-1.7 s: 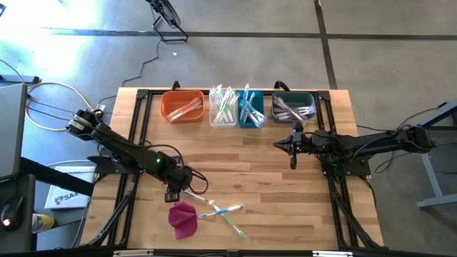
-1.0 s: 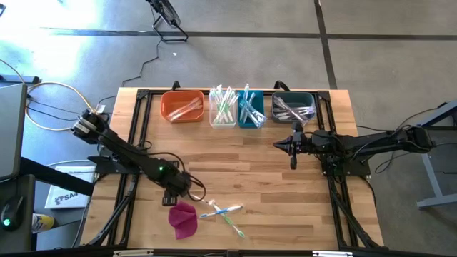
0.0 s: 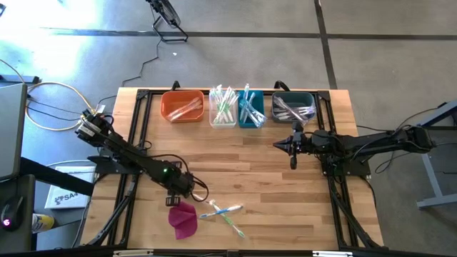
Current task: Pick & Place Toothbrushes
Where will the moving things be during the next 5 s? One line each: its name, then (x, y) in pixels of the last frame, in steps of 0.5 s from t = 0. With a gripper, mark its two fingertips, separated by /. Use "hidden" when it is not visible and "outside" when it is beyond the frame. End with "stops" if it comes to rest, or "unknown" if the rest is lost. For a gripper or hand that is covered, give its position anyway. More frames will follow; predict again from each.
purple wrapped toothbrush: (196, 196) (198, 188) (200, 180) (208, 166) (224, 149) (233, 144) (238, 146) stops
robot's left gripper: (180, 186)/(179, 190) (178, 189)/(178, 190) (180, 186)/(180, 186) (201, 170)/(201, 171) (221, 149)/(221, 149) (226, 147)/(226, 147) (235, 151)/(235, 151) stops
robot's right gripper: (273, 145)/(273, 144) (273, 145)/(273, 144) (273, 145)/(273, 145) (273, 144)/(273, 144) (273, 145)/(273, 145) (266, 146)/(266, 142) (259, 148)/(259, 140) (244, 151)/(244, 143) (241, 151)/(240, 144) (240, 145)/(240, 144) (240, 145)/(240, 144)

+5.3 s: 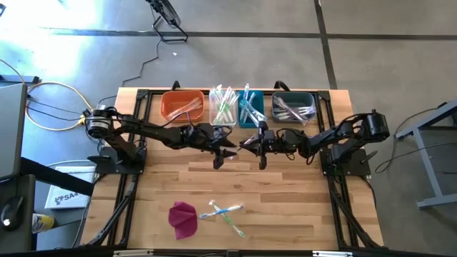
purple wrapped toothbrush: (241, 146) (241, 146) (242, 143) (253, 132) (275, 113) (286, 107) (289, 109) (290, 110) (292, 112) stops
robot's left gripper: (236, 147)/(237, 154) (235, 142)/(237, 151) (235, 141)/(236, 151) (222, 136)/(224, 146) (207, 136)/(209, 146) (208, 140)/(209, 150) stops
robot's right gripper: (240, 146)/(240, 145) (240, 145)/(240, 145) (241, 142)/(241, 141) (248, 131)/(248, 130) (273, 109)/(274, 108) (287, 98)/(288, 98) (286, 97)/(287, 97) (286, 99)/(289, 98) (294, 92)/(302, 91) (300, 87)/(306, 86) (287, 109)/(287, 109)

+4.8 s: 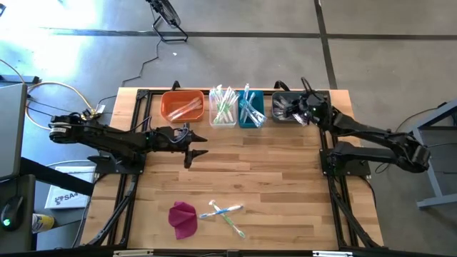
robot's right gripper: (288, 97)/(290, 96) (292, 121)/(292, 121) (300, 124)/(300, 124) (301, 114)/(301, 114) (276, 125)/(276, 125) (263, 137)/(263, 137) (247, 152)/(247, 152) (230, 172)/(230, 172) (222, 196)/(222, 196) (228, 206)/(228, 206) (228, 206)/(228, 205)

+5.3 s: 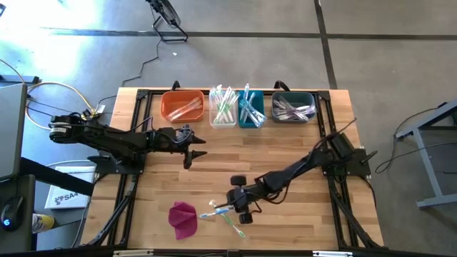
blue wrapped toothbrush: (221, 211) (221, 211) (220, 207) (232, 183) (245, 159) (257, 136) (251, 95) (249, 101) stops
robot's right gripper: (230, 209)/(229, 205) (230, 213)/(229, 205) (229, 211)/(229, 207) (234, 202)/(233, 200) (242, 178)/(242, 175) (249, 132)/(251, 130) (257, 106)/(259, 105) (252, 115)/(254, 114) (258, 116)/(260, 115) (255, 115)/(258, 113) (252, 115)/(258, 113)

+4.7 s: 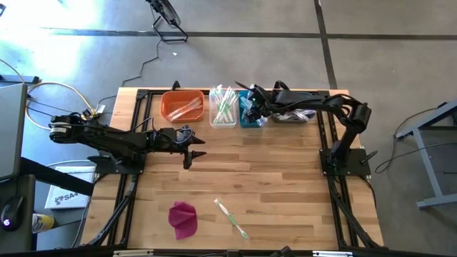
robot's right gripper: (255, 113)/(260, 111) (249, 120)/(253, 118) (238, 141)/(239, 136) (232, 152)/(233, 147) (224, 171)/(225, 165) (224, 183)/(224, 179) (228, 201)/(228, 200) (228, 205)/(228, 205) (227, 210)/(227, 210) (231, 217)/(231, 217) (227, 214)/(230, 207)

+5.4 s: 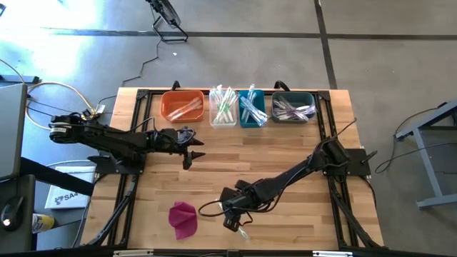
green wrapped toothbrush: (231, 218) (231, 218) (232, 218) (232, 213) (232, 203) (236, 195) (239, 178) (229, 142) (218, 107) (218, 96) (219, 96)
robot's right gripper: (227, 214)/(230, 206) (228, 215)/(232, 207) (229, 219)/(232, 211) (231, 208)/(233, 204) (229, 198)/(230, 196) (230, 197)/(230, 197) (232, 178)/(232, 178) (223, 146)/(223, 146) (218, 104)/(219, 104) (217, 92)/(217, 91) (217, 95)/(218, 95)

